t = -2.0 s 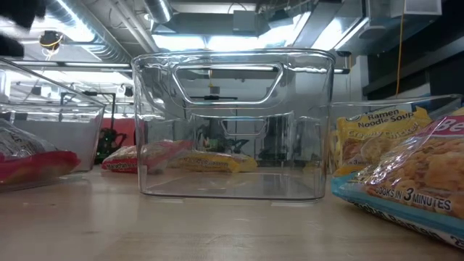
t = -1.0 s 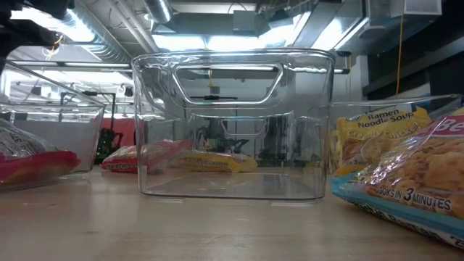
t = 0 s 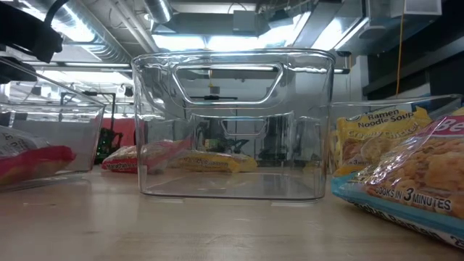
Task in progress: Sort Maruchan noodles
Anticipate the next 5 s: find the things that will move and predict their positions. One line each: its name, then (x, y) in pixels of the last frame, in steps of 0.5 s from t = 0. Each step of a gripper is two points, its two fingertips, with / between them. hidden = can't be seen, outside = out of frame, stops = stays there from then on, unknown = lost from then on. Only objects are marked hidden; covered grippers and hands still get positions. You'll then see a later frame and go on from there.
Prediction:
red Maruchan beef ramen packet: (14, 154) (10, 129) (5, 104) (4, 87) (19, 105) (33, 114) (42, 96) (45, 111) (54, 124) (63, 135) (69, 137)
clear plastic bin: (38, 128) (38, 128) (38, 128) (38, 128) (38, 128) (38, 127) (38, 126) (42, 127) (47, 128) (52, 129) (56, 130)
robot's left gripper: outside outside outside outside (12, 41)/(12, 41) (26, 84)/(26, 84) (54, 81)/(54, 81) (64, 91)/(64, 91) (69, 115)/(69, 115) (77, 119)/(75, 120) (84, 117)/(82, 119)

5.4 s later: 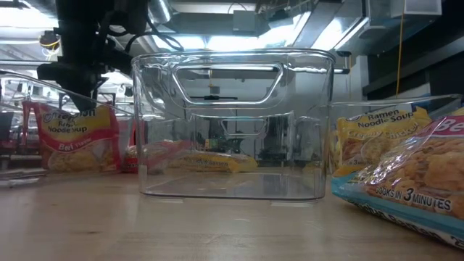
red Maruchan beef ramen packet: (75, 138) (75, 138) (75, 138) (75, 138) (79, 138) (79, 139) (84, 140) stops
robot's left gripper: (90, 116)/(88, 118) (91, 111)/(89, 113) (78, 95)/(76, 95) (55, 104)/(52, 102) (75, 122)/(72, 123) (75, 120)/(74, 121) (90, 120)/(89, 122) (78, 121)/(77, 122) (77, 83)/(75, 83) (119, 38)/(119, 39) (120, 28)/(121, 29)
robot's right gripper: outside outside outside outside outside outside outside outside outside outside (230, 48)/(238, 54)

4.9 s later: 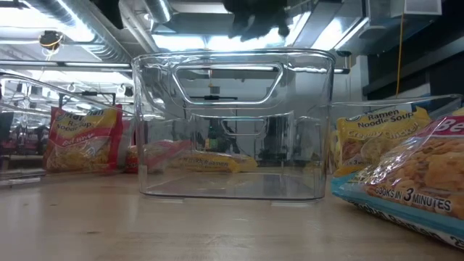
yellow Maruchan creamy chicken ramen packet: (214, 162) (214, 162) (214, 162) (214, 162) (213, 161) (226, 134) (283, 87) (340, 64) (364, 62) (366, 64) (369, 72)
robot's left gripper: (121, 28)/(122, 29) (136, 44)/(136, 44) (148, 67)/(149, 65) (148, 70)/(149, 68) (148, 70)/(149, 68) (148, 70)/(149, 68) (181, 54)/(181, 52) (269, 16)/(269, 12) (299, 8)/(300, 3) outside outside
robot's right gripper: (230, 37)/(240, 42) (228, 71)/(235, 79) (226, 120)/(234, 128) (229, 150)/(238, 157) (234, 156)/(235, 157) (232, 121)/(232, 121) (280, 56)/(280, 56) (341, 41)/(341, 41) (361, 32)/(361, 32) (359, 25)/(359, 25) (356, 37)/(356, 37)

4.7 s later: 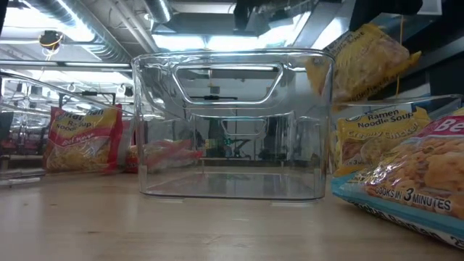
yellow Maruchan creamy chicken ramen packet: (362, 65) (376, 78) (378, 93) (381, 109) (384, 111) (388, 113) (388, 115) (387, 118) (385, 119) (385, 119) (384, 124)
robot's right gripper: (352, 30)/(352, 30) (367, 46)/(367, 46) (376, 52)/(376, 52) (376, 74)/(376, 74) (398, 76)/(398, 76) (411, 96)/(411, 96) (408, 110)/(408, 110) (402, 110)/(403, 110) (391, 83)/(398, 87) (368, 81)/(373, 82) (371, 106)/(373, 106)

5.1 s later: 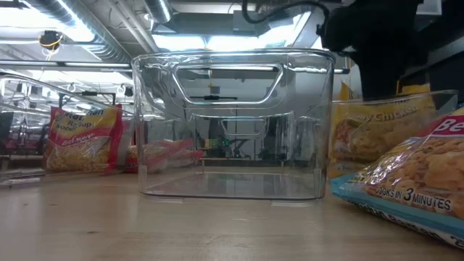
yellow Maruchan creamy chicken ramen packet: (384, 125) (385, 136) stops
red Maruchan beef ramen packet: hidden hidden hidden hidden hidden hidden hidden hidden hidden (123, 116) (102, 72)
robot's left gripper: outside outside outside (143, 7)/(143, 4) (151, 51)/(153, 51) (149, 96)/(151, 96) (134, 128)/(136, 129) (134, 148)/(136, 148) (132, 152)/(132, 152) (124, 109)/(124, 109) (108, 52)/(108, 52)
robot's right gripper: (369, 112)/(370, 112) (367, 102)/(368, 102) (337, 25)/(338, 26) (327, 16)/(327, 17) (282, 46)/(283, 46) (270, 67)/(271, 68) (268, 74)/(269, 75) (263, 73)/(264, 74) stops

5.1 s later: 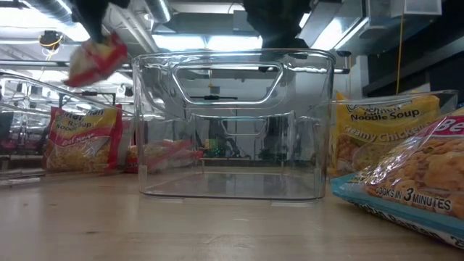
red Maruchan beef ramen packet: (96, 61) (76, 70) (71, 99) (52, 111) (47, 123) (45, 137) (44, 142) stops
robot's left gripper: (100, 43)/(100, 43) (89, 46)/(89, 46) (102, 76)/(102, 76) (68, 84)/(68, 84) (71, 85)/(72, 85) (39, 75)/(39, 74) (67, 87)/(64, 86) (65, 111)/(56, 112) (89, 106)/(77, 107) (57, 110)/(40, 109) (59, 118)/(43, 117)
robot's right gripper: (260, 70)/(261, 70) (262, 52)/(263, 52) (267, 38)/(267, 39) (267, 39)/(267, 40) (267, 40)/(268, 41) (265, 59)/(266, 60) stops

